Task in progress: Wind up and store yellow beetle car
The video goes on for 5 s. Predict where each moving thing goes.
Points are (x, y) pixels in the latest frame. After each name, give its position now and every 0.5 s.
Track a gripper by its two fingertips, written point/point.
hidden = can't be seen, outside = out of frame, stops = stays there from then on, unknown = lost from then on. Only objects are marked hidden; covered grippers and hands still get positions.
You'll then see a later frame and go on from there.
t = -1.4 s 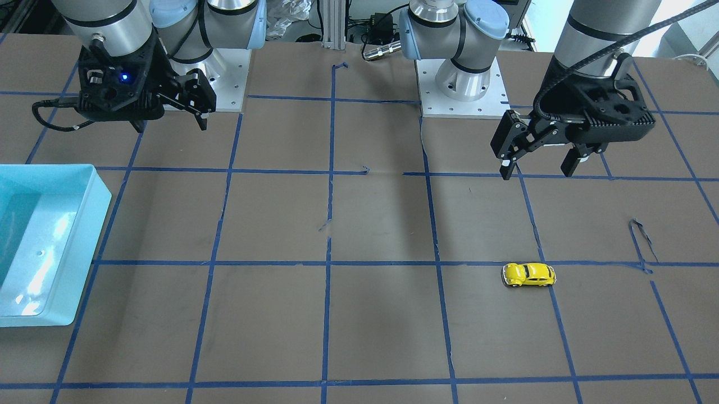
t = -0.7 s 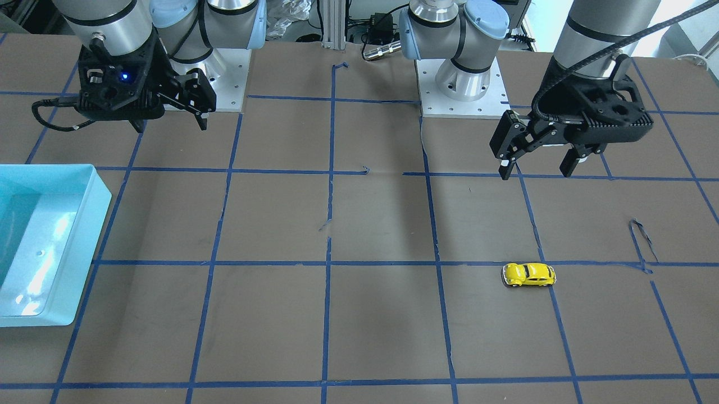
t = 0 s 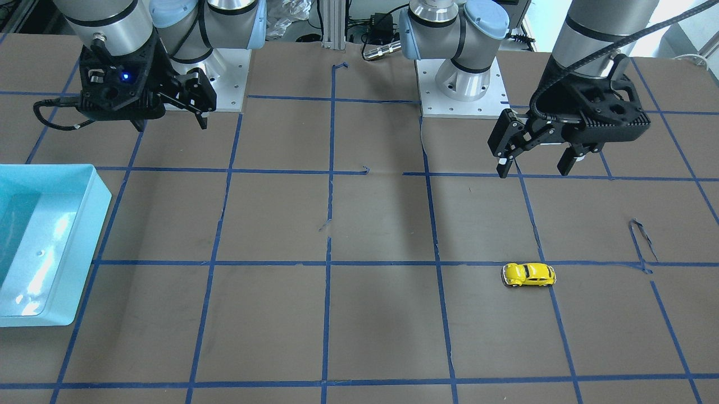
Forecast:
robot's left gripper: (558, 172)/(502, 174) (557, 172)/(502, 175) (557, 174)/(501, 177) (557, 175)/(501, 178) (557, 176)/(501, 178) (556, 176)/(501, 178) (545, 182)/(489, 180) (540, 182)/(484, 177) (536, 206)/(484, 190) (546, 242)/(512, 206) (548, 273)/(530, 233)

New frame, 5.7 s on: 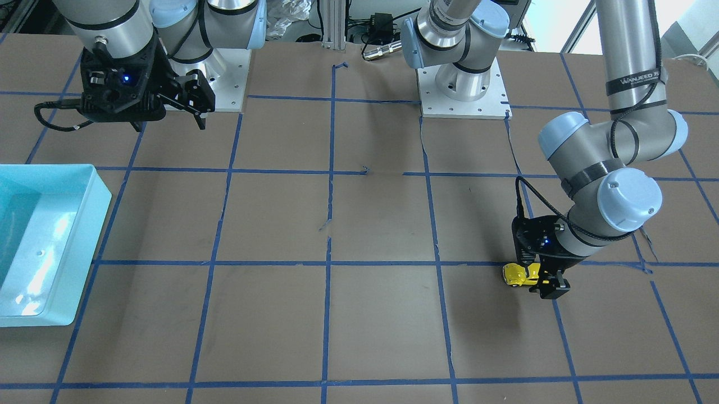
yellow beetle toy car: (529, 274) (529, 274) (529, 274) (529, 274) (529, 274) (536, 273) (548, 272) (559, 272) (565, 272) (497, 278) (376, 289)
robot's left gripper: (533, 288)/(525, 250) (533, 287)/(526, 251) (529, 286)/(523, 253) (531, 284)/(526, 260) (530, 283)/(526, 264) (533, 283)/(529, 265) (551, 280)/(545, 263) (560, 280)/(553, 262) (566, 279)/(559, 262) (569, 282)/(562, 261) (576, 289)/(563, 252)
robot's right gripper: (203, 125)/(146, 127) (203, 125)/(146, 127) (203, 125)/(146, 127) (203, 125)/(146, 127) (203, 125)/(146, 127) (203, 125)/(146, 127) (202, 130)/(145, 132) (199, 142)/(141, 144) stops

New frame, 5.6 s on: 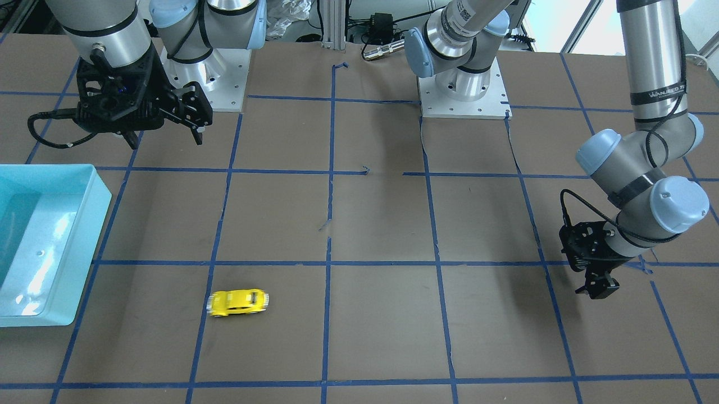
yellow beetle toy car: (238, 302) (170, 308) (109, 314) (109, 314) (109, 314) (109, 314) (109, 315) (108, 317) (95, 305) (64, 272) (32, 239)
robot's left gripper: (577, 290)/(564, 253) (579, 291)/(565, 254) (582, 292)/(568, 255) (598, 293)/(570, 257) (563, 281)/(524, 249) (564, 230)/(515, 206) (542, 188)/(486, 172) (533, 162)/(476, 155) (507, 148)/(452, 143) stops
robot's right gripper: (200, 140)/(141, 144) (186, 154)/(127, 156) (159, 171)/(99, 185) (142, 217)/(93, 252) (118, 260)/(82, 303) (114, 289)/(85, 333) (120, 294)/(96, 337) (122, 295)/(101, 334) (116, 305)/(104, 326) (100, 273)/(87, 296) (51, 227)/(37, 250)

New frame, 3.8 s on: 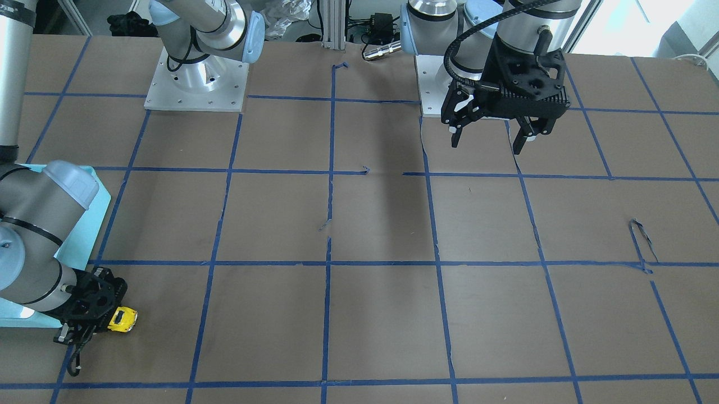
yellow beetle toy car: (108, 318) (76, 285) (45, 252) (23, 229) (24, 231) (25, 232) (27, 236) (30, 243) (33, 249) stops
robot's right gripper: (117, 305)/(106, 326) (109, 292)/(97, 314) (79, 241)/(65, 265) (21, 216)/(8, 239) (1, 212)/outside (17, 222)/(6, 242) (36, 228)/(27, 248) (37, 225)/(19, 260) (23, 203)/outside (73, 175)/(11, 190) (155, 163)/(96, 166)

